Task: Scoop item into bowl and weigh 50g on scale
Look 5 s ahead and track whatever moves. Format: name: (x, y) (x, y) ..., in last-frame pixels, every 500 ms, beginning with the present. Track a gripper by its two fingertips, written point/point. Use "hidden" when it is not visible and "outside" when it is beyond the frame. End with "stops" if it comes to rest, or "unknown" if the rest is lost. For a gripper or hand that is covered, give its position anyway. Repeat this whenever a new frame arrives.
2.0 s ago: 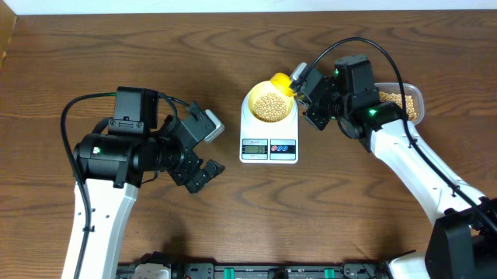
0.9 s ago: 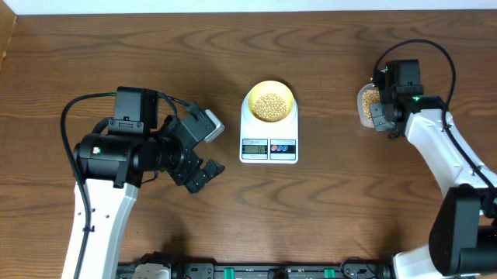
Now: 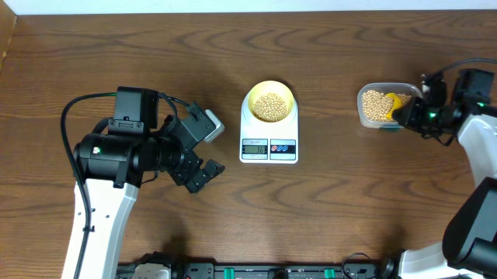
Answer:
yellow measuring scoop: (402, 109) (415, 107) (415, 102) (379, 95) (337, 91) (298, 93) (286, 89) stops
robot's right gripper: (395, 114)/(395, 114) (414, 111)/(414, 111) (417, 106)/(417, 106) (380, 100)/(380, 100) (339, 95)/(339, 95) (301, 98)/(301, 98) (289, 93)/(289, 93) stops

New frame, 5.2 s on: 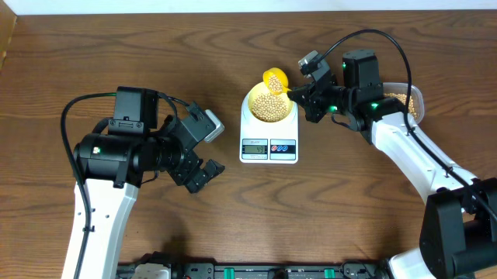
yellow measuring scoop: (284, 88) (284, 88) (284, 88) (290, 86) (308, 78) (347, 69) (379, 91) (415, 97) hidden hidden (336, 190)
robot's right gripper: (290, 94)/(290, 94) (290, 94)/(290, 94) (289, 94)/(289, 94) (295, 91)/(295, 91) (315, 82)/(315, 82) (353, 76)/(353, 76) (388, 97)/(388, 97) (421, 103)/(421, 103) (417, 106)/(417, 106) (375, 140)/(375, 140) (341, 192)/(341, 192)

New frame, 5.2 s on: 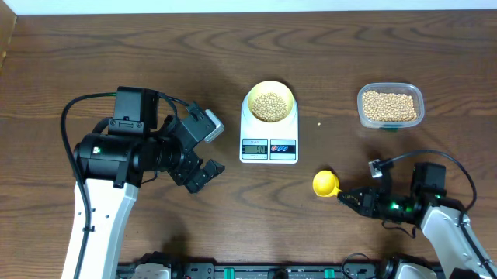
yellow measuring scoop: (336, 190) (337, 199) (338, 208) stops
robot's right gripper: (340, 196)/(340, 196) (332, 193)/(347, 201) (334, 194)/(351, 203) (334, 196)/(353, 205) (337, 194)/(358, 201) (340, 189)/(366, 188) (337, 190)/(366, 182) (336, 190)/(367, 179) (330, 195)/(361, 178) (333, 191)/(366, 177) (344, 188)/(382, 172)

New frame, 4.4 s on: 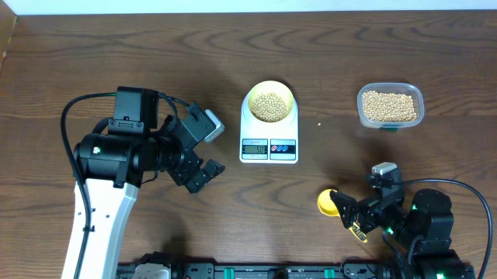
robot's right gripper: (332, 192)/(364, 178) (342, 189)/(378, 173) (353, 178)/(395, 164) (358, 171)/(403, 155) (350, 163)/(394, 147) (352, 160)/(396, 146) (353, 159)/(398, 145) (351, 161)/(394, 148) (355, 162)/(397, 151) (355, 162)/(397, 151) (358, 160)/(401, 152)

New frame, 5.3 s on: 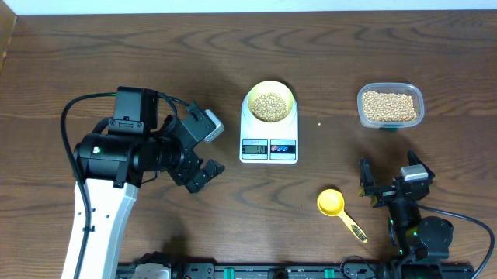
robot's left gripper: (196, 137)/(222, 169) (196, 137)/(222, 169) (196, 137)/(222, 169) (196, 137)/(222, 169) (194, 142)/(225, 164) (193, 137)/(226, 155) (194, 115)/(228, 136) (189, 153)/(223, 166) (170, 162)/(205, 167) (145, 160)/(182, 155) (144, 160)/(182, 156)

